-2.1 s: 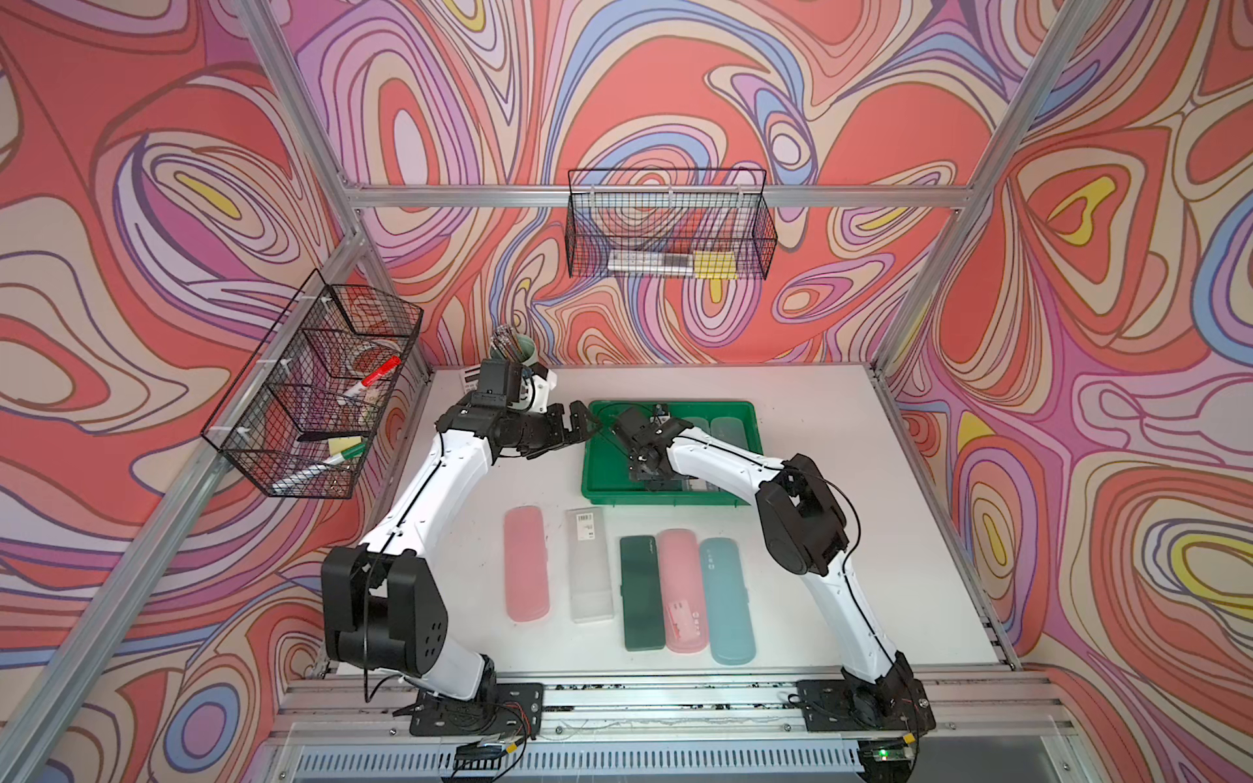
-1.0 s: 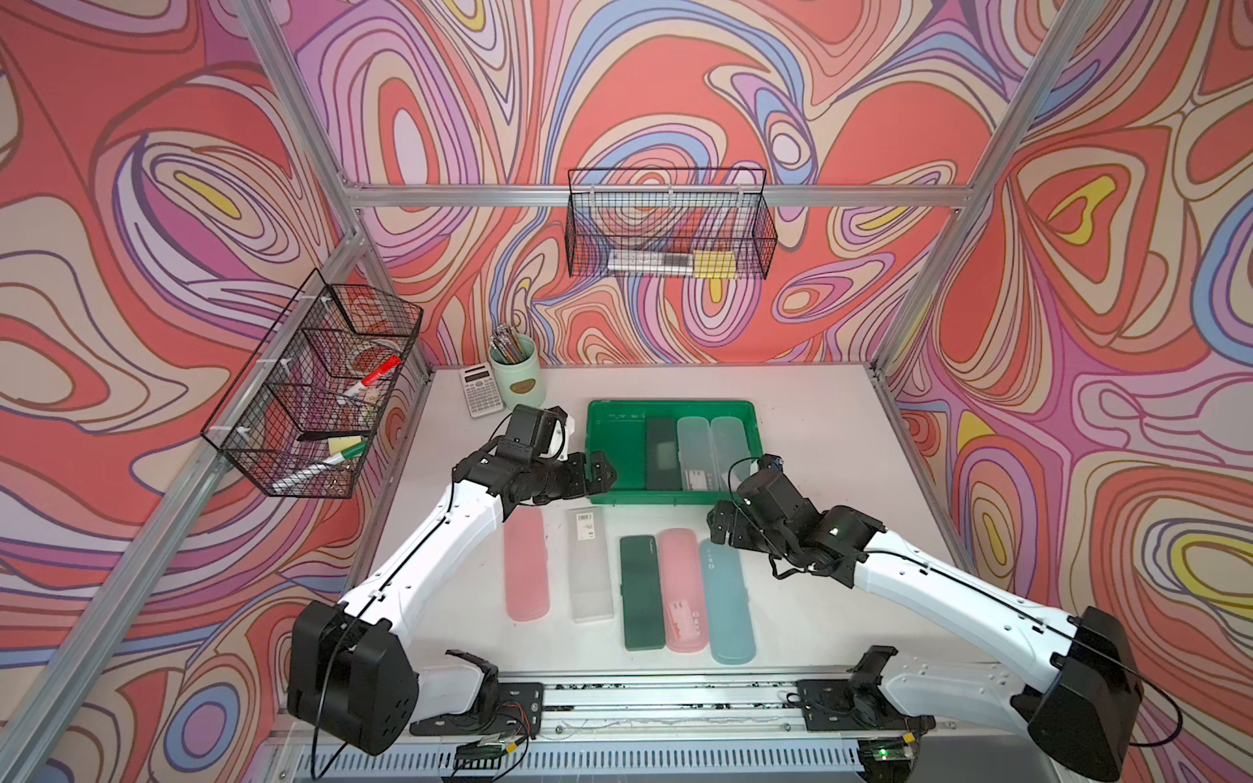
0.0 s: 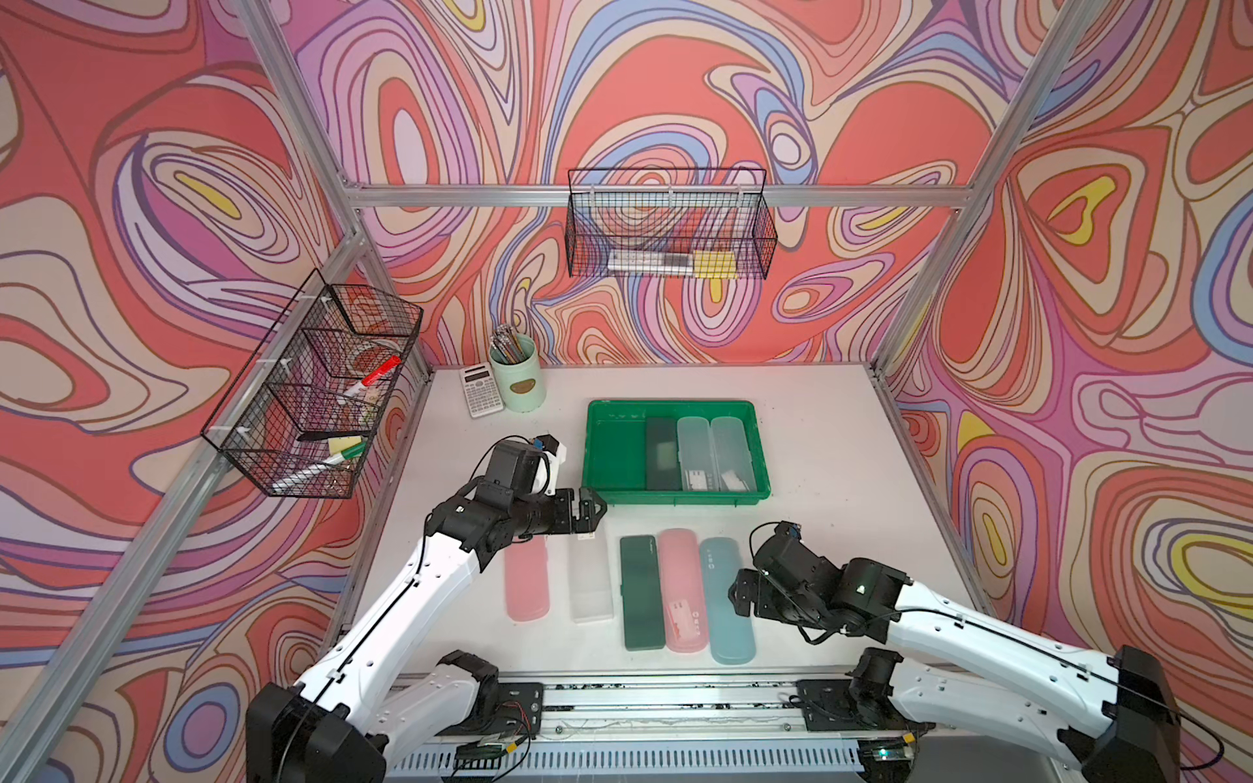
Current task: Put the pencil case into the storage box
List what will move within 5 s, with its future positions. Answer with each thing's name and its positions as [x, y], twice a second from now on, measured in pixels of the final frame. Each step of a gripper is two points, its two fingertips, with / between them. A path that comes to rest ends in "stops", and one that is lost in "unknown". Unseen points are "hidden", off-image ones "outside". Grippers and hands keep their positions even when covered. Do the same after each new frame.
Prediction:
light blue pencil case: [726, 599] [726, 599] [726, 597] [740, 585] [740, 583] [738, 583] [749, 584] [762, 576] [768, 544] [715, 480] [656, 450]
robot's left gripper: [563, 510]/[607, 507] [552, 523]/[595, 512] [551, 523]/[594, 511] [556, 525]/[598, 512] [555, 529]/[597, 516] [556, 532]/[597, 518] [555, 532]/[596, 519] [556, 534]/[598, 520] [573, 488]/[613, 477] [587, 452]/[626, 439] [568, 444]/[605, 428]
robot's right gripper: [732, 594]/[782, 602] [727, 602]/[777, 606] [711, 604]/[762, 604] [723, 587]/[775, 596] [717, 600]/[768, 603] [719, 618]/[771, 621] [718, 610]/[759, 616] [743, 606]/[786, 615] [745, 576]/[789, 587] [708, 521]/[751, 526] [637, 475]/[673, 475]

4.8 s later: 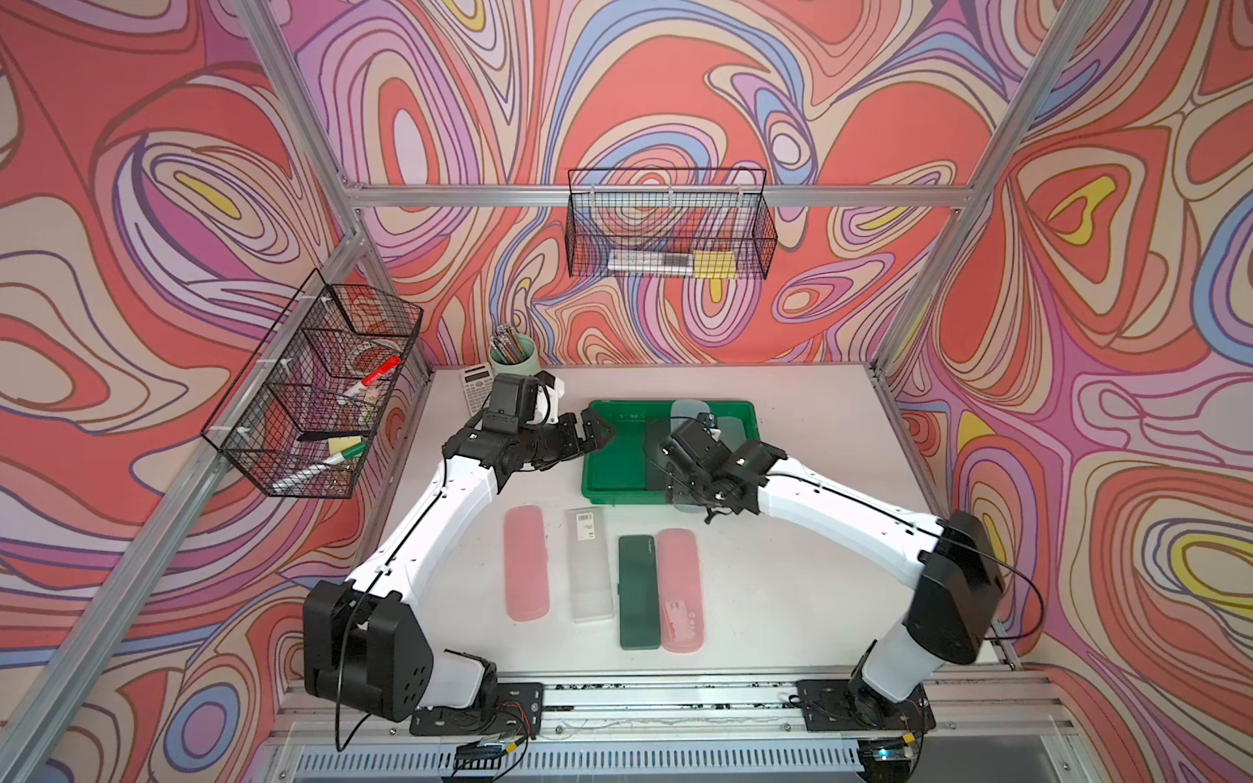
light blue pencil case: [687, 446] [636, 452] stops
robot's left gripper: [578, 445]/[614, 430] [565, 447]/[603, 431] [566, 453]/[603, 436] [565, 471]/[601, 453] [563, 477]/[599, 458] [578, 498]/[618, 484] [566, 540]/[609, 526] stops
robot's right gripper: [672, 483]/[711, 485] [615, 466]/[649, 467] [606, 466]/[640, 468] [609, 466]/[651, 469] [624, 453]/[669, 457] [666, 478]/[718, 481] [666, 569]/[715, 564] [660, 597]/[710, 593] [681, 601]/[732, 603] [711, 602]/[764, 605] [672, 618]/[723, 614]

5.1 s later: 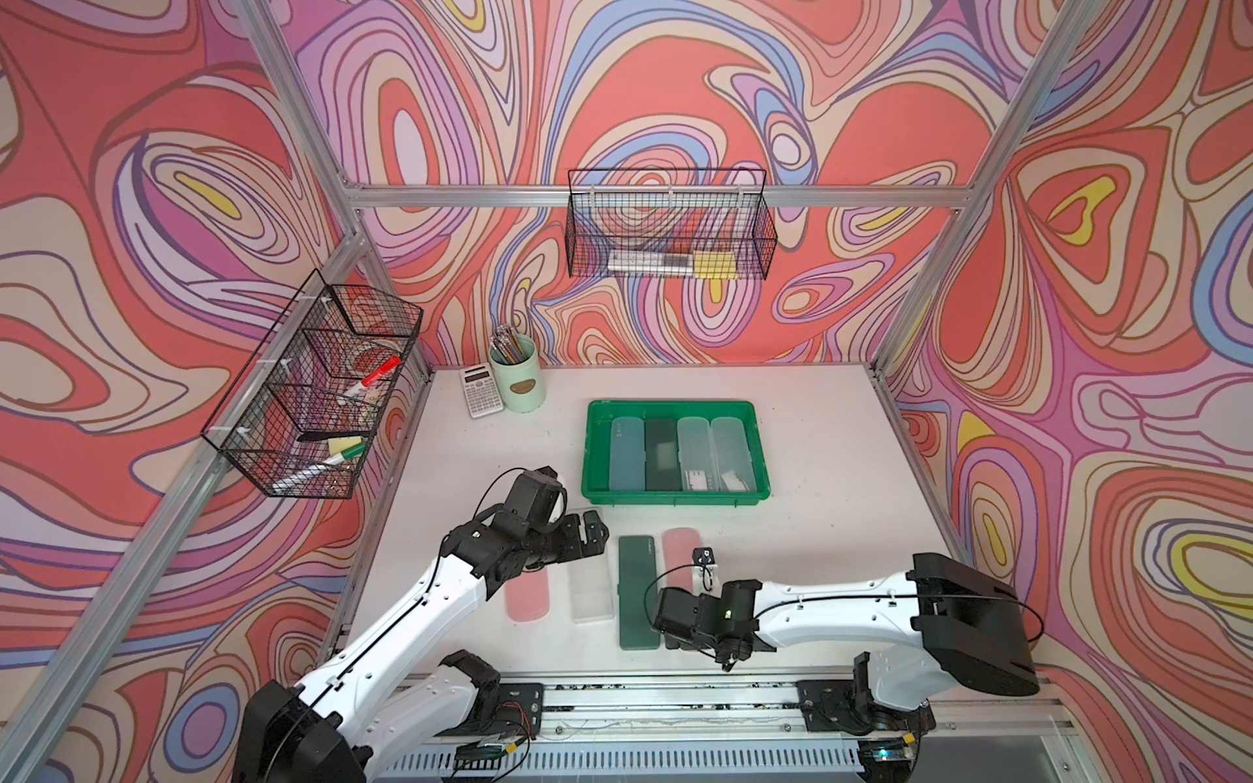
pink pencil case: [685, 587] [686, 587] [693, 583] [703, 569] [704, 533] [717, 477] [728, 446] stops
robot's left gripper: [565, 543]/[609, 532] [563, 544]/[608, 532] [561, 530]/[607, 519] [563, 516]/[608, 504] [558, 506]/[604, 494] [600, 449]/[643, 436] [610, 440]/[651, 428] [590, 466]/[629, 450] [586, 468]/[624, 453] [576, 483]/[616, 469] [570, 504]/[611, 489]
robot's right gripper: [672, 623]/[724, 617] [663, 626]/[710, 622] [681, 627]/[723, 625] [687, 613]/[730, 608] [688, 594]/[733, 590] [700, 509]/[742, 514] [709, 465]/[745, 467] [709, 472]/[744, 472] [714, 474]/[754, 474] [716, 463]/[763, 463] [717, 460]/[762, 458]

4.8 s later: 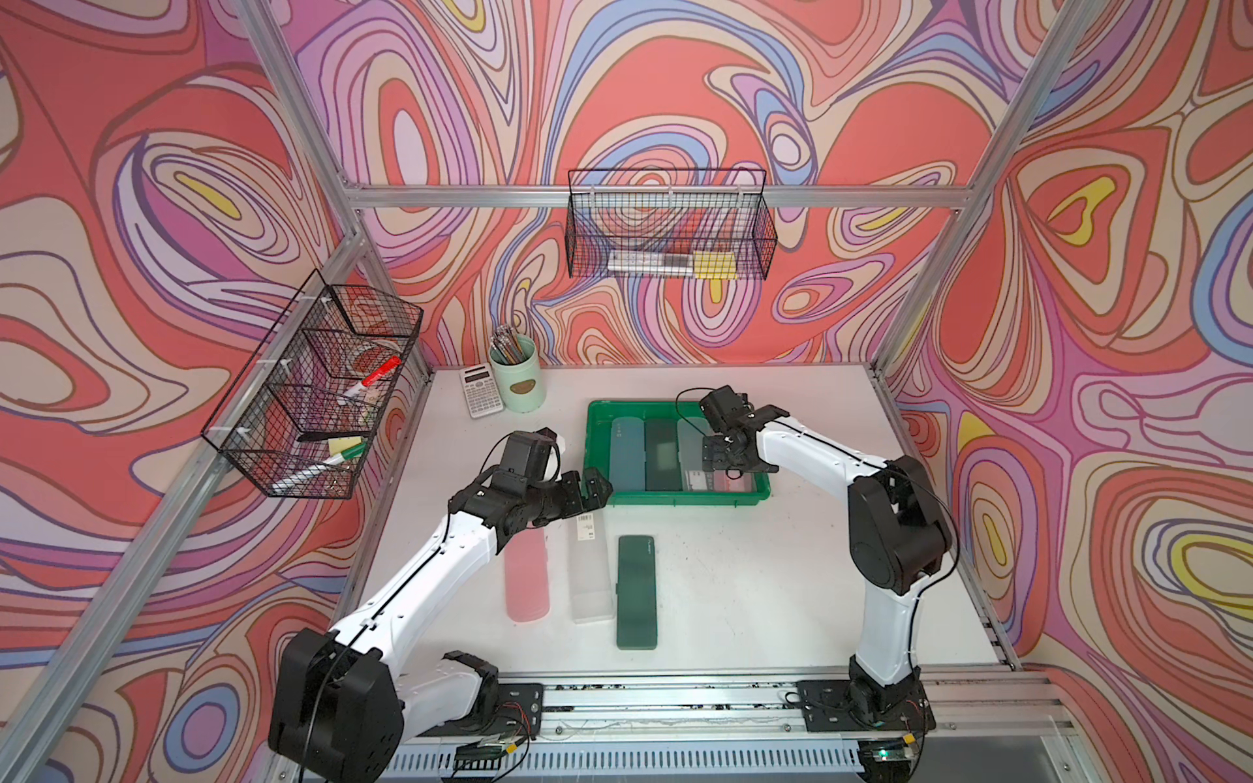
dark green pencil case: [636, 591] [636, 591] [636, 591] [636, 591] [644, 590] [666, 585] [665, 586] [662, 586] [653, 574] [640, 523] [671, 447]
robot's left gripper: [572, 501]/[612, 486] [571, 505]/[611, 491] [563, 530]/[605, 514] [533, 536]/[574, 513] [531, 534]/[571, 511] [534, 534]/[574, 511] [534, 534]/[574, 511] [524, 526]/[566, 505] [509, 511]/[553, 491] [523, 463]/[566, 445] [571, 430]/[610, 415]
robot's right gripper: [716, 459]/[762, 458] [722, 461]/[767, 458] [717, 446]/[768, 450] [624, 573]/[676, 570] [611, 604]/[663, 600] [656, 618]/[708, 615] [655, 623]/[704, 611] [658, 622]/[694, 611] [652, 619]/[688, 601] [638, 566]/[675, 549] [662, 475]/[698, 473]

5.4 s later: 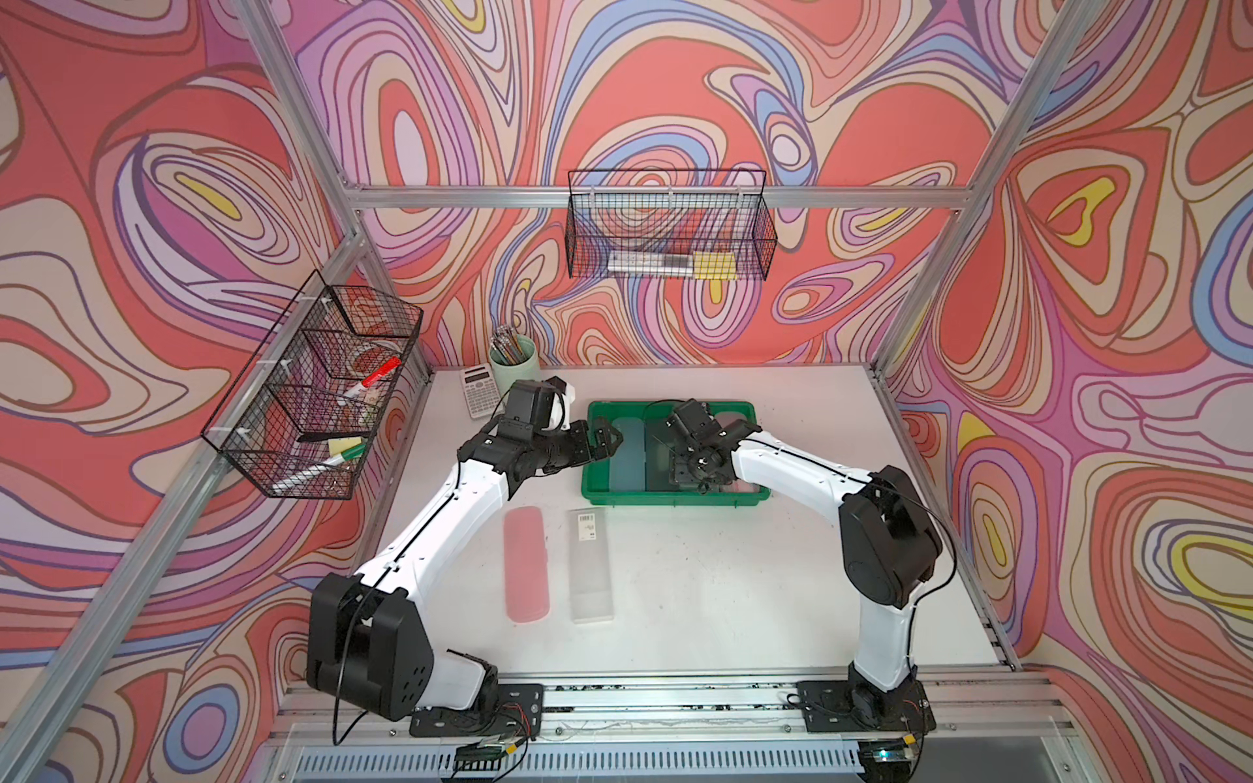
robot's left gripper: [584, 448]/[622, 435] [582, 458]/[621, 445] [577, 464]/[616, 452] [568, 492]/[608, 479] [557, 546]/[598, 531] [574, 590]/[617, 578] [586, 575]/[631, 567] [507, 545]/[552, 522] [494, 544]/[537, 514] stops
robot's right gripper: [677, 469]/[710, 468] [681, 467]/[713, 465] [682, 475]/[718, 473] [680, 468]/[725, 466] [691, 449]/[739, 453] [692, 508]/[735, 510] [678, 521]/[722, 520] [604, 572]/[649, 552] [585, 600]/[628, 572] [588, 597]/[624, 574] [597, 601]/[629, 578]

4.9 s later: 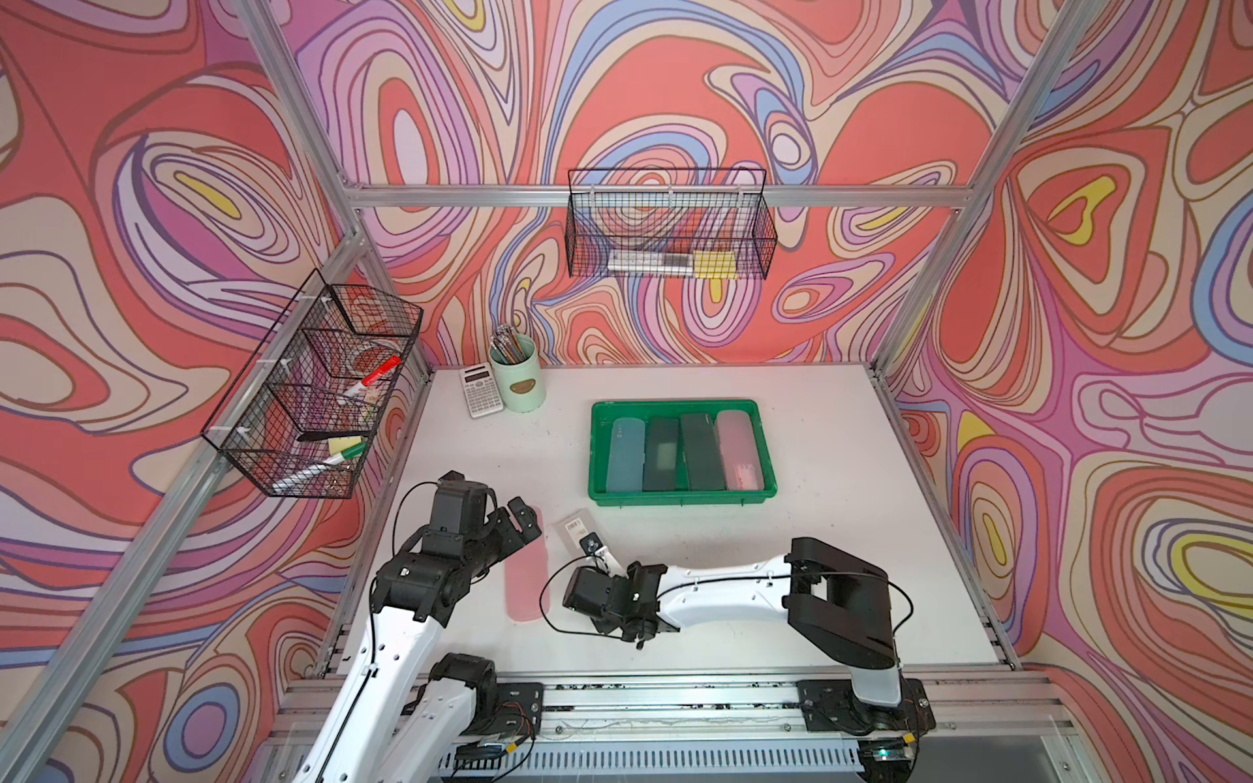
clear pencil case with label: [605, 560] [611, 534] [642, 474] [660, 438] stops
robot's left gripper: [491, 542]/[534, 513] [488, 534]/[532, 505] [507, 500]/[550, 472] [547, 459]/[588, 439] [558, 469]/[598, 452] [563, 476]/[602, 459] [564, 481]/[602, 464] [555, 482]/[594, 464] [546, 497]/[585, 478] stops
robot's right gripper: [595, 600]/[627, 578] [602, 580]/[636, 556] [628, 526]/[666, 511] [647, 462]/[683, 461] [643, 457]/[677, 458] [647, 461]/[679, 462] [643, 465]/[683, 466] [650, 454]/[694, 455] [650, 449]/[695, 449] [645, 466]/[680, 465] [648, 473]/[681, 471]

